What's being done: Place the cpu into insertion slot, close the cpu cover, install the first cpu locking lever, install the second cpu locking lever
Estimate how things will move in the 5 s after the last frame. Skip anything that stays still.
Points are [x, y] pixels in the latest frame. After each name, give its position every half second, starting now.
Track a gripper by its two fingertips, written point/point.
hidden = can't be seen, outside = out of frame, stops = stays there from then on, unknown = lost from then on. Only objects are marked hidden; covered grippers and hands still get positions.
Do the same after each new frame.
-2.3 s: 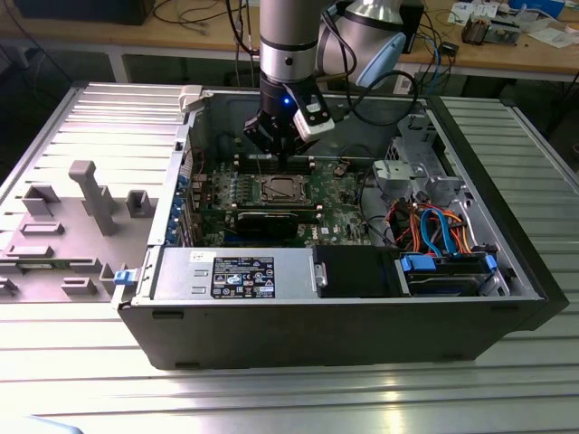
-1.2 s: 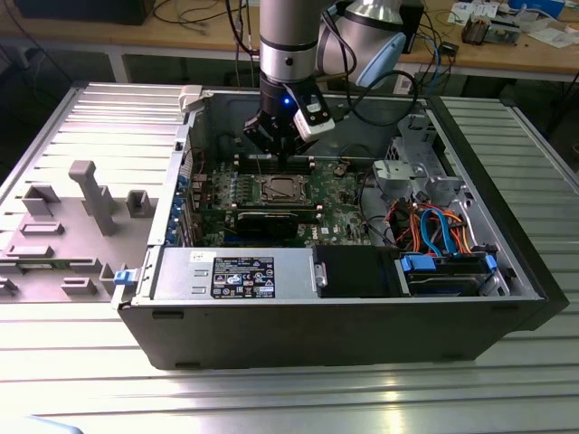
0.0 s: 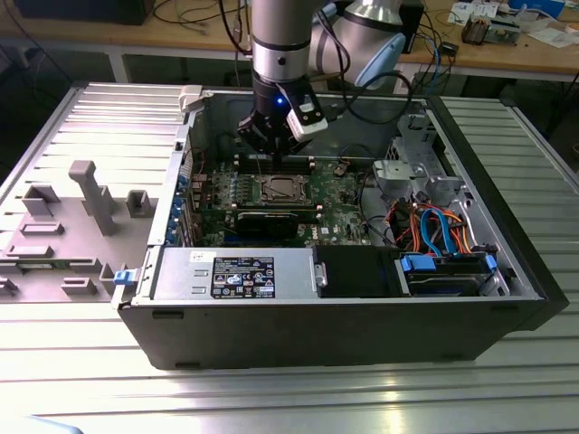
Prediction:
gripper: [277, 170]/[276, 170] [274, 169]/[274, 169] [272, 169]/[272, 169] [270, 169]/[270, 169] [268, 169]/[268, 169] [267, 169]/[266, 169] [266, 169]/[265, 169] stops

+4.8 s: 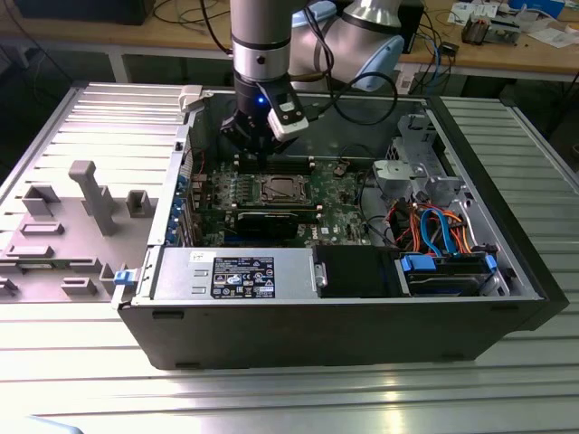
gripper: [262, 169]/[262, 169] [261, 169]/[261, 169] [261, 169]/[260, 169] [259, 169]/[259, 169] [259, 169]/[258, 169] [258, 169]/[258, 169] [257, 169]/[257, 169] [257, 169]/[257, 169] [256, 167]/[256, 167] [252, 165]/[252, 165] [250, 161]/[250, 161]

